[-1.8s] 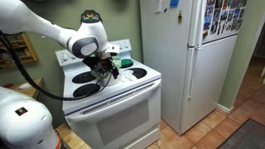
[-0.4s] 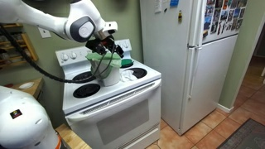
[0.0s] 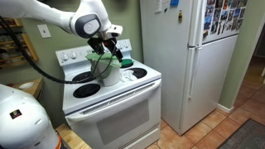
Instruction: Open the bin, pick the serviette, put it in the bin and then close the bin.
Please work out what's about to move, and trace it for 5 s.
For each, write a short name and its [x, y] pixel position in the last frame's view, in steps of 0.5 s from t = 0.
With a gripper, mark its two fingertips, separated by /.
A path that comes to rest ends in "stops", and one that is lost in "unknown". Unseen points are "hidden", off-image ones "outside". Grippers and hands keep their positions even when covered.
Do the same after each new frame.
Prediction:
gripper: [122, 62]/[115, 56] [118, 63]/[114, 54] [118, 63]/[114, 53] [116, 62]/[113, 52] [117, 61]/[114, 51] [119, 61]/[116, 51] [119, 59]/[117, 49] [117, 57]/[115, 46] [117, 54]/[115, 43] [121, 59]/[119, 48] [121, 61]/[119, 50]

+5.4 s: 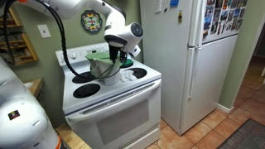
green bin lid: [102, 56] [102, 56] [102, 56] [102, 55] [101, 54] [100, 53] [100, 51] [100, 51] [99, 49] [96, 47] [94, 45]
gripper: [120, 61]/[119, 50] [120, 60]/[119, 49] [119, 60]/[118, 49] [119, 58]/[118, 46] [118, 55]/[118, 44] [117, 53]/[116, 41] [116, 51]/[115, 39] [116, 50]/[114, 38] [114, 49]/[112, 37] [110, 44]/[108, 31] [105, 40]/[103, 26]

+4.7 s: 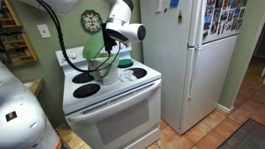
green bin lid: [95, 46] [93, 44] [91, 43] [90, 43] [89, 43] [89, 43] [90, 44] [92, 44] [91, 44] [89, 43] [87, 43]
gripper: [107, 42]/[105, 28] [104, 39]/[101, 26] [100, 39]/[97, 25] [95, 37]/[92, 22] [93, 36]/[90, 21] [93, 34]/[91, 19] [93, 34]/[91, 18] [97, 35]/[95, 20] [97, 37]/[95, 22] [90, 35]/[88, 19] [92, 34]/[90, 19]

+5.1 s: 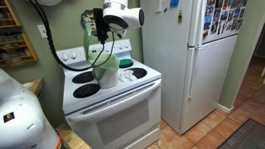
white serviette: [128, 76] [128, 76] [128, 76] [128, 76] [128, 76] [128, 76] [128, 76] [128, 76] [128, 73] [127, 61] [122, 43]
gripper: [95, 36]/[93, 21] [109, 41]/[106, 27] [113, 42]/[110, 29] [124, 57]/[121, 47] [129, 72]/[126, 62] [129, 77]/[127, 68] [129, 78]/[127, 72] [128, 77]/[128, 75] [129, 73]/[129, 73] [131, 57]/[131, 57] [124, 38]/[124, 38]

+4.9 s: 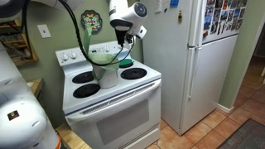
green bin lid: [87, 43] [87, 43] [87, 43] [87, 43] [87, 43] [87, 43] [87, 43] [87, 43] [87, 43] [88, 44] [95, 50]
white serviette: [124, 44] [108, 41] [108, 52] hidden hidden hidden hidden hidden hidden hidden hidden
gripper: [126, 40]/[126, 40] [111, 38]/[111, 38] [107, 48]/[107, 48] [106, 50]/[104, 44] [110, 44]/[106, 32] [110, 40]/[105, 28] [104, 35]/[94, 23] [101, 34]/[88, 25] [101, 34]/[88, 27] [104, 34]/[91, 29] [111, 38]/[98, 34]

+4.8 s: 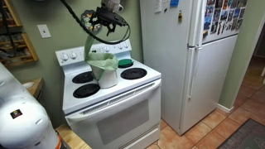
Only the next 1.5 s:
green bin lid: [89, 44] [103, 58] stops
gripper: [108, 36]/[94, 31] [116, 39]/[103, 35] [121, 41]/[109, 36] [121, 43]/[110, 37]

